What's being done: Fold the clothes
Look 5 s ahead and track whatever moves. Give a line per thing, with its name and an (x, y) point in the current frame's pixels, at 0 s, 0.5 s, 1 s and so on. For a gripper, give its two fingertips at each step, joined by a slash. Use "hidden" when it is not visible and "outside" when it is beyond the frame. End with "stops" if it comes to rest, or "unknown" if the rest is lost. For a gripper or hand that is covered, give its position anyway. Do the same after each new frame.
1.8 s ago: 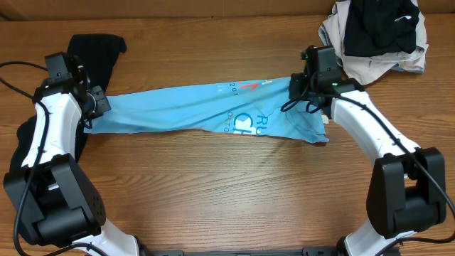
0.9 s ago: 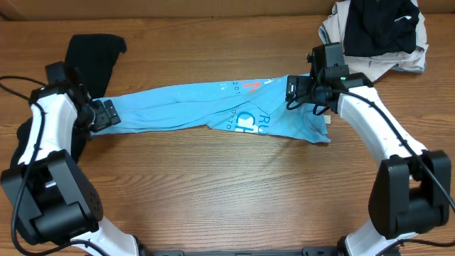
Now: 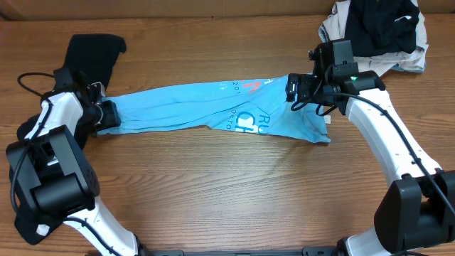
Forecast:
light blue printed T-shirt: (226, 109) (217, 113) (224, 112) (233, 112) (236, 112) (236, 112) (236, 112) (245, 114) (260, 114) (262, 113) (242, 117)
robot's left gripper: (103, 125)/(119, 121) (83, 115)/(84, 115) (146, 83)/(147, 83) (206, 107)/(206, 107) (204, 109)/(231, 123) (185, 53)/(218, 60) (164, 58)/(197, 63) (164, 59)/(197, 64) (131, 57)/(166, 62) (122, 58)/(158, 62) (124, 57)/(159, 61)
robot's right gripper: (288, 90)/(321, 92) (287, 95)/(320, 97) (287, 97)/(320, 99) (287, 97)/(320, 99) (287, 95)/(319, 97) (283, 104)/(313, 107) (275, 104)/(301, 106) (286, 111)/(287, 111) (331, 105)/(331, 105) (262, 91)/(262, 91) (204, 119)/(230, 114)

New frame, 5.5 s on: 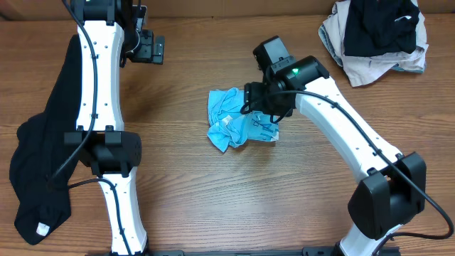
light blue printed T-shirt: (242, 117) (242, 117) (242, 117) (242, 117) (241, 116) (238, 111) (238, 112) (239, 112) (234, 115) (228, 118) (222, 121)
robot's left gripper: (124, 56)/(160, 59) (124, 55)/(160, 59) (124, 55)/(160, 59) (124, 55)/(160, 59) (124, 55)/(160, 59) (124, 55)/(160, 59) (124, 55)/(160, 59) (124, 56)/(160, 59) (124, 55)/(160, 59) (124, 52)/(159, 56) (111, 56)/(147, 58)
robot's right gripper: (247, 107)/(272, 110) (252, 106)/(264, 109) (248, 102)/(260, 104) (268, 99)/(284, 104) (265, 107)/(269, 108) (258, 93)/(260, 93) (249, 96)/(261, 98) (256, 96)/(267, 97) (262, 93)/(263, 93) (221, 108)/(221, 108) (201, 133)/(233, 126)

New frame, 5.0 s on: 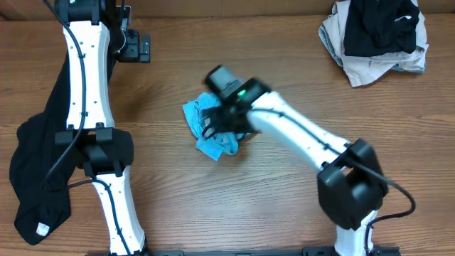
light blue printed T-shirt: (222, 121) (222, 118) (224, 114) (243, 95) (250, 87) (250, 87) (250, 87) (256, 89) (259, 90) stops
robot's left gripper: (112, 57)/(147, 58) (117, 66)/(151, 67) (119, 72)/(153, 73) (123, 74)/(156, 75) stops
robot's right gripper: (206, 131)/(239, 126) (242, 122)/(272, 133) (253, 110)/(254, 111) (280, 66)/(308, 78) (246, 92)/(268, 116) (251, 88)/(265, 113) (245, 103)/(261, 118) (288, 104)/(301, 115) (275, 103)/(291, 117) (251, 98)/(266, 115) (255, 107)/(259, 110)

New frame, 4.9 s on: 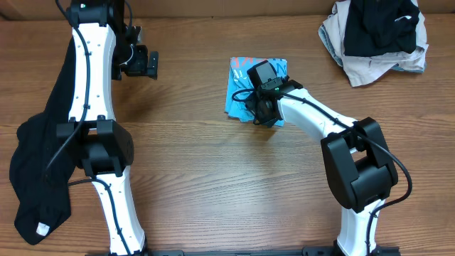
light blue printed T-shirt: (257, 90) (272, 84) (286, 76) hidden hidden (380, 17) (382, 21) (385, 24) (380, 32) (375, 39) (377, 40)
robot's right gripper: (255, 107)/(262, 114) (282, 102)/(284, 103) (298, 59)/(299, 60) outside outside (386, 11)/(398, 17) (373, 41)/(399, 55) outside (375, 35)/(406, 43) (374, 39)/(405, 48) outside

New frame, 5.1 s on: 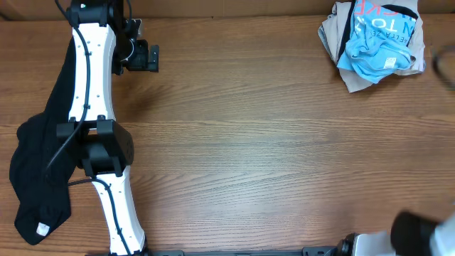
robot's left gripper: (125, 68)/(158, 69) (125, 68)/(158, 69) (125, 68)/(158, 69) (125, 68)/(158, 69) (125, 68)/(158, 69) (125, 68)/(158, 69) (125, 68)/(158, 69) (125, 68)/(158, 69) (125, 68)/(158, 69) (120, 47)/(158, 51) (36, 12)/(106, 23)
robot's right gripper: outside outside (440, 16)/outside (408, 12)/outside (365, 80)/(413, 81) (338, 135)/(377, 134) (332, 144)/(368, 145) stops

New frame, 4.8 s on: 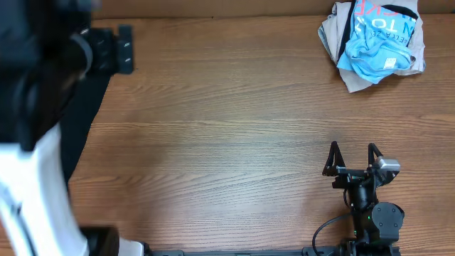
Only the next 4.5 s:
robot's left gripper: (69, 25)/(126, 34) (49, 23)/(115, 34) (108, 97)/(154, 105) (113, 134)/(157, 139) (120, 148)/(160, 151) stops

